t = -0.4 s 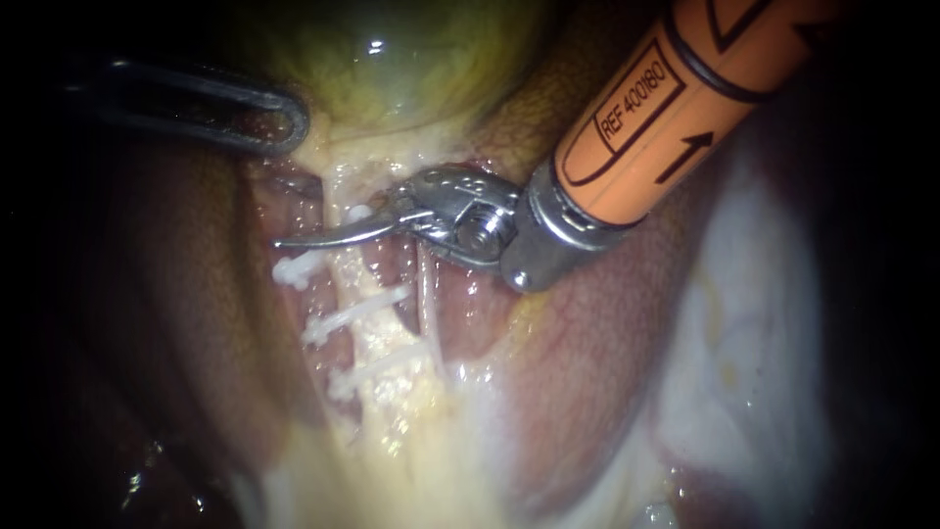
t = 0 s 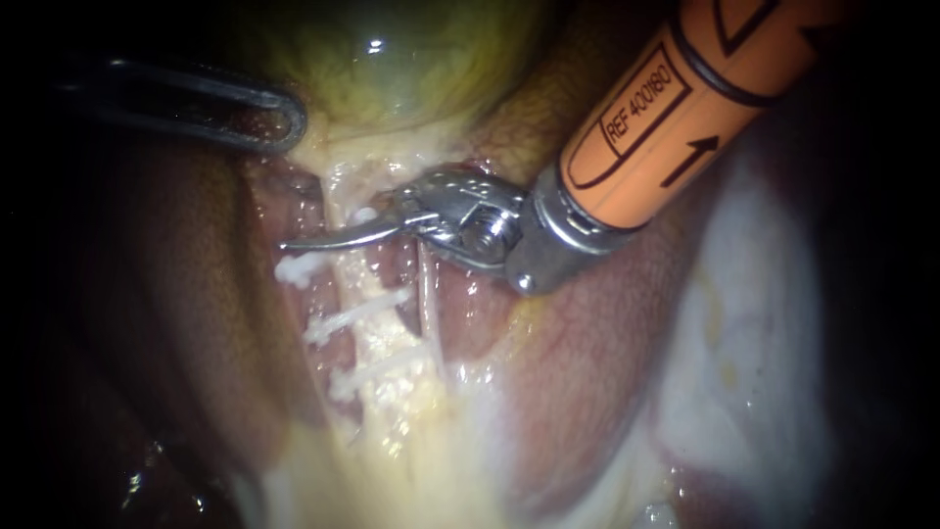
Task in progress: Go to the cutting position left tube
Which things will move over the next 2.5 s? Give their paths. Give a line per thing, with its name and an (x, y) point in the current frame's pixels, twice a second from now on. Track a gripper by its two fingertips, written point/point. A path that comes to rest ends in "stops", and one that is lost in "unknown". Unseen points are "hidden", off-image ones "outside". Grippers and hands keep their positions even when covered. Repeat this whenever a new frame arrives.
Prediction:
right gripper: (278, 247)/(295, 191) (293, 286)/(305, 231) (309, 325)/(314, 271) (316, 344)/(281, 287) (312, 342)/(253, 282) (305, 335)/(242, 273)

